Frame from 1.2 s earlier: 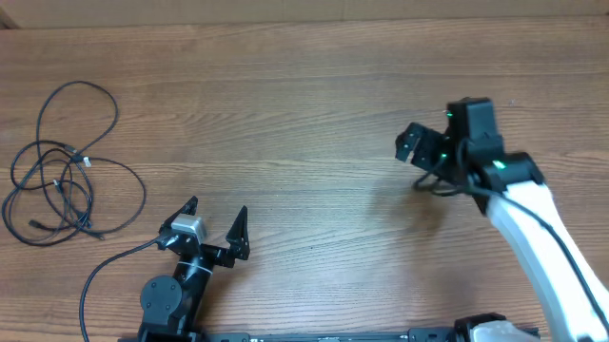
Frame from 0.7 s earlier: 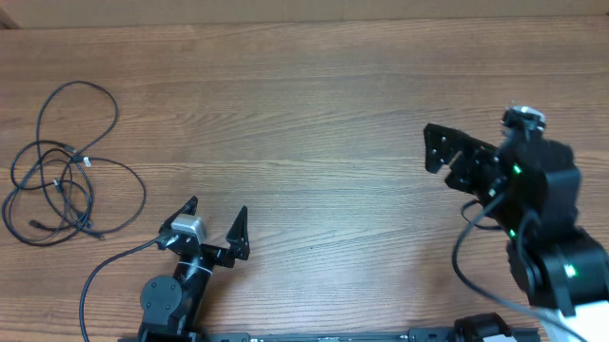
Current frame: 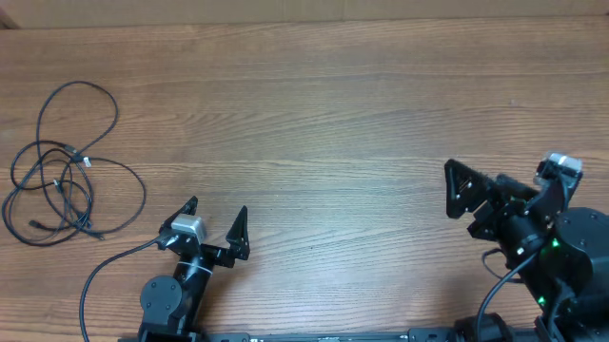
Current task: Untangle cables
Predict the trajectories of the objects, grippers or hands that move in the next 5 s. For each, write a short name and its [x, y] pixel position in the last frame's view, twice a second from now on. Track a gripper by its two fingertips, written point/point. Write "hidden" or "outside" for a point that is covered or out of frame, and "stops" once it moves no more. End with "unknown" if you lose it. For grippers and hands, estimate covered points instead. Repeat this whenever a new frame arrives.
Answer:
robot's right gripper: [450, 166]/[494, 179] [441, 215]/[486, 232] [446, 243]/[488, 254] [444, 251]/[484, 259] [453, 202]/[490, 198] [428, 193]/[462, 189] [423, 195]/[456, 194] [422, 196]/[460, 193] [417, 200]/[467, 189] [417, 201]/[467, 189] [422, 199]/[473, 188]

